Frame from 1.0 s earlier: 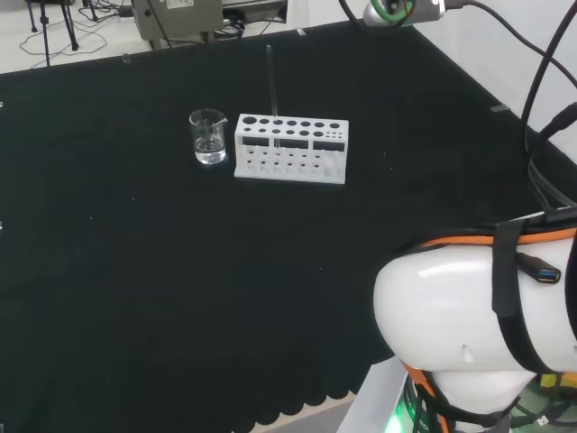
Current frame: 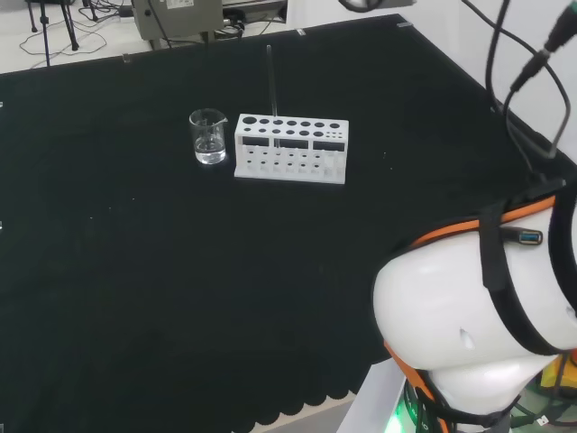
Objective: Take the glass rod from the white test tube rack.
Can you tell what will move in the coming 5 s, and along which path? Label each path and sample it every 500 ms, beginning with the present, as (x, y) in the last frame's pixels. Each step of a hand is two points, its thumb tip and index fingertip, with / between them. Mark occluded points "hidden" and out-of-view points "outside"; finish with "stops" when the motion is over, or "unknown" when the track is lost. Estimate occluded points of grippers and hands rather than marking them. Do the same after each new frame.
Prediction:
robot hand: outside outside outside outside (284, 2)/(273, 11) (275, 8)/(265, 16) (267, 33)/(258, 41) (264, 41)/(255, 51) (264, 41)/(256, 50) (270, 56)/(261, 64) (273, 62)/(267, 69)

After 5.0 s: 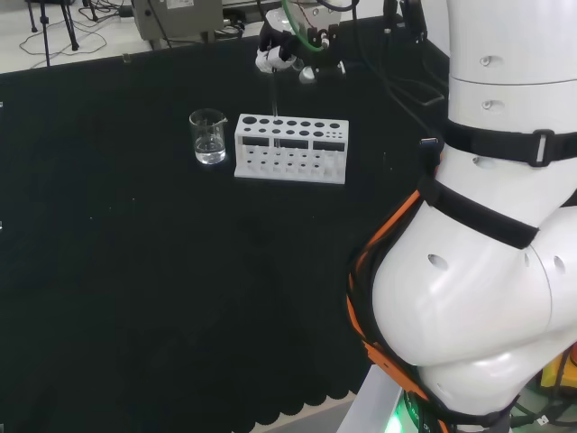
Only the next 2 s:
clear glass rod: (275, 104) (273, 94) (272, 69) (278, 66) (275, 60)
robot hand: (273, 62)/(267, 69) (270, 54)/(264, 60) (270, 29)/(262, 33) (276, 24)/(270, 30) (275, 16)/(268, 22)

